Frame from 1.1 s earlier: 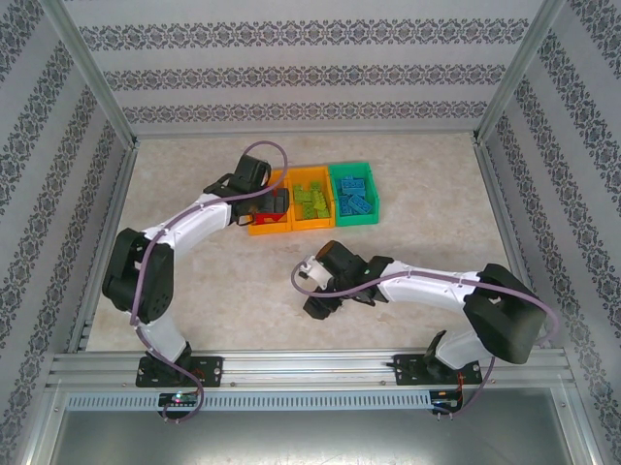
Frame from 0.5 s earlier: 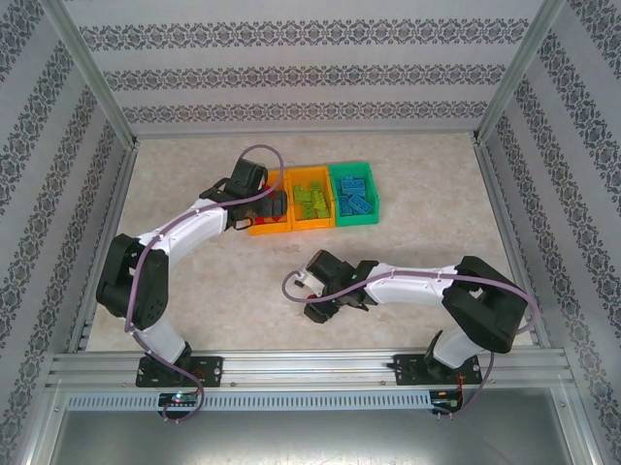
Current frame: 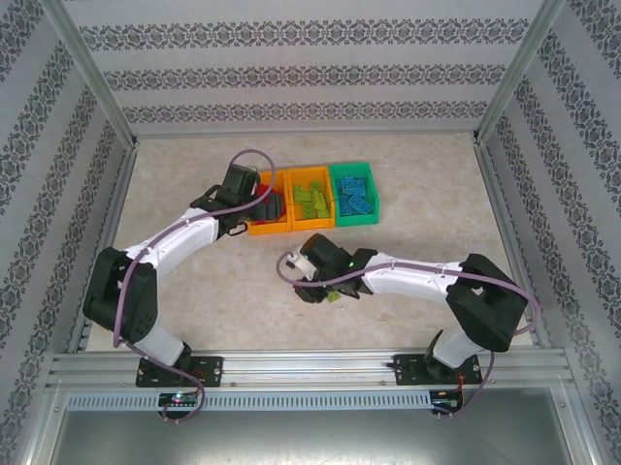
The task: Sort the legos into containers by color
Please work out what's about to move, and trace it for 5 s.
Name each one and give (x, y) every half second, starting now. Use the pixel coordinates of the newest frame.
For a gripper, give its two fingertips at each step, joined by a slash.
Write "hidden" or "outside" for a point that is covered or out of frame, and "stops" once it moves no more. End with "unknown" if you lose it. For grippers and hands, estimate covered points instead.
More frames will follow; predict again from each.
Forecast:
lime green lego brick: (329, 289) (329, 289) (329, 289) (329, 289) (329, 289) hidden hidden hidden hidden hidden (306, 196)
robot's left gripper: (241, 205)/(274, 204) (214, 217)/(247, 210) (213, 223)/(246, 216) (215, 225)/(248, 219) stops
robot's right gripper: (302, 291)/(307, 284) (280, 218)/(285, 216) (266, 195)/(279, 195) (285, 213)/(306, 210) (317, 282)/(342, 269) (324, 296)/(348, 283) (324, 297)/(348, 284) (324, 296)/(339, 288) (324, 291)/(334, 286) (319, 220)/(329, 218) (305, 187)/(318, 187)

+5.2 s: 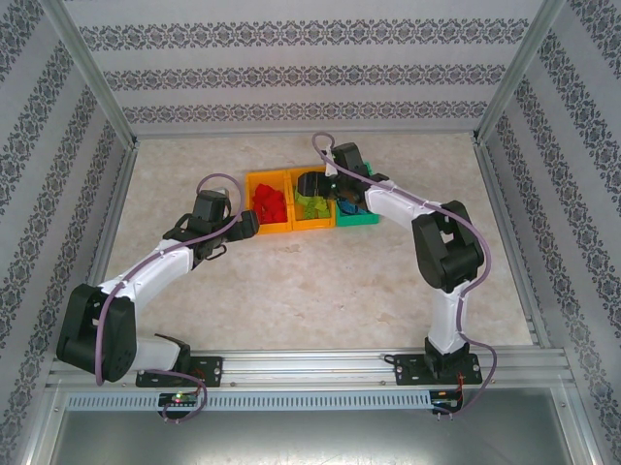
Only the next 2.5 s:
robot's left gripper: (219, 226)/(251, 220) (206, 217)/(240, 211) (180, 221)/(217, 218) (175, 221)/(210, 220) (178, 222)/(212, 220) (180, 217)/(214, 216)
robot's right gripper: (301, 185)/(322, 187) (362, 190)/(396, 187) (406, 211)/(440, 214) (401, 209)/(434, 210) stops

